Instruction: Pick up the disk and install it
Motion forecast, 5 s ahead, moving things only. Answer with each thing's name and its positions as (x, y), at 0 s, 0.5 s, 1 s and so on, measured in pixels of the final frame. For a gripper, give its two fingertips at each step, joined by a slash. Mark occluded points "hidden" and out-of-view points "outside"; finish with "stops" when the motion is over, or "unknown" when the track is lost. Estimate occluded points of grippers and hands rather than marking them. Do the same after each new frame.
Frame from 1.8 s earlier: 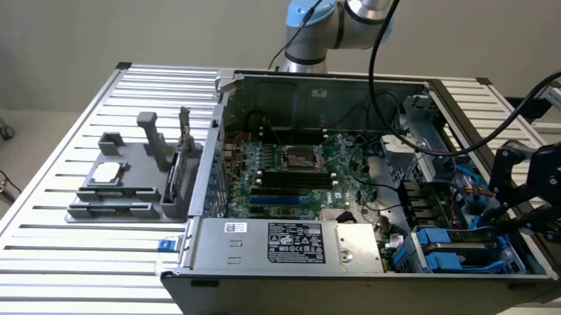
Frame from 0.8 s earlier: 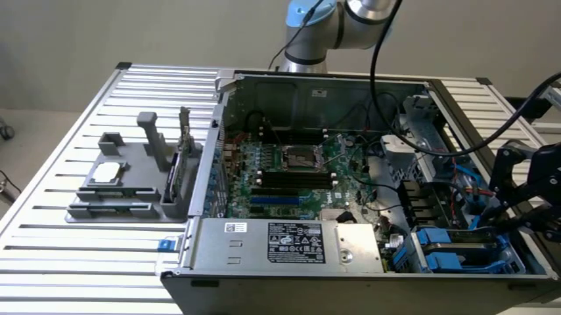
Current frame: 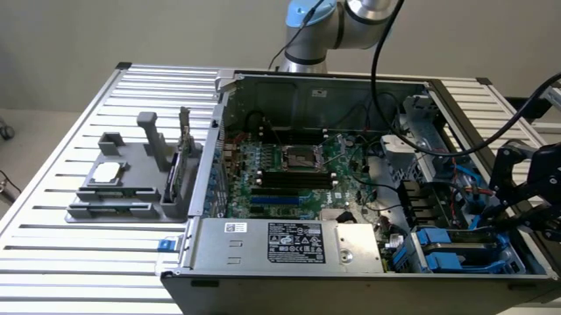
gripper: (491, 230)/(480, 219) (491, 230)/(479, 218) (487, 226)/(483, 222) (487, 226)/(483, 222) (487, 226)/(483, 222) (486, 226)/(482, 222) (484, 223)/(480, 219) (482, 219)/(478, 215) (480, 218)/(476, 214) stops

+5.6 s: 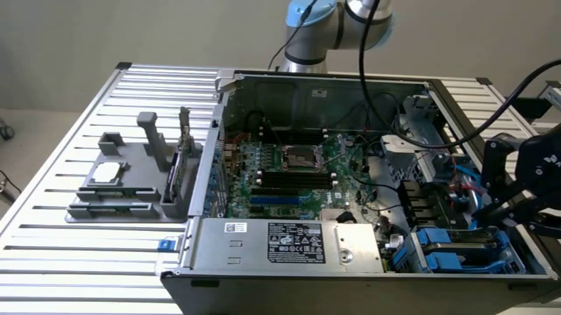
gripper: (477, 225)/(473, 221) (477, 229)/(473, 224) (476, 228)/(472, 224) (476, 228)/(472, 223) (475, 227)/(471, 223) (473, 227)/(469, 222) (470, 227)/(466, 222) (468, 226)/(464, 221) (463, 228)/(460, 224) (462, 227)/(459, 223) (462, 220)/(458, 216)

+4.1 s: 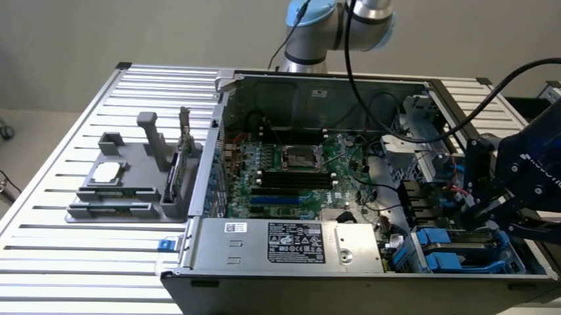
gripper: (463, 229)/(460, 224) (462, 226)/(458, 222) (462, 219)/(458, 215) (463, 219)/(459, 214) (464, 217)/(460, 213) (463, 216)/(460, 212) (466, 215)/(462, 210) (475, 215)/(471, 211) stops

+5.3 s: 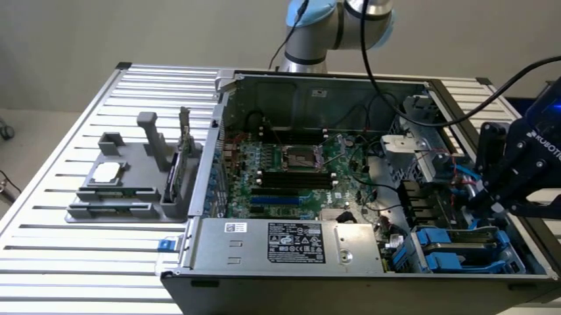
gripper: (472, 218)/(469, 213) (473, 220)/(470, 215) (474, 222)/(471, 217) (475, 224)/(472, 219) (475, 226)/(473, 222) (473, 228)/(470, 223) stops

